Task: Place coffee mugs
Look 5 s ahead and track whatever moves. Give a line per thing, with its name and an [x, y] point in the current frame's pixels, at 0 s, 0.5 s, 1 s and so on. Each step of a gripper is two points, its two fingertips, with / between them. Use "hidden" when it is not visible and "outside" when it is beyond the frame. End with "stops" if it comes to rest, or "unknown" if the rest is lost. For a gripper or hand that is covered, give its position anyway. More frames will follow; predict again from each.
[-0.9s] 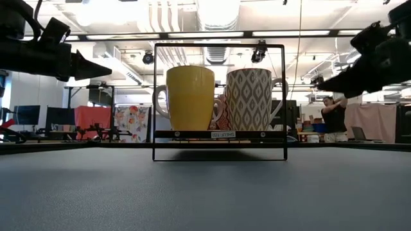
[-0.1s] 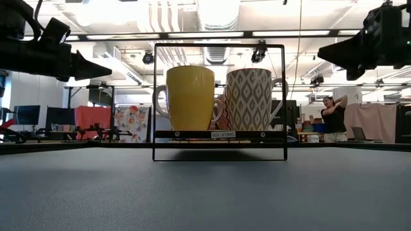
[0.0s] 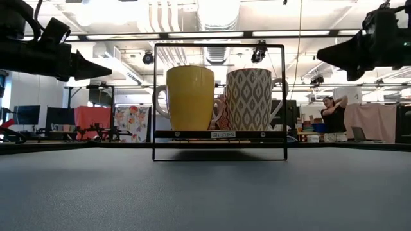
right gripper: [317, 55]/[318, 51] [315, 62]/[316, 59] [314, 68]/[314, 65] stops

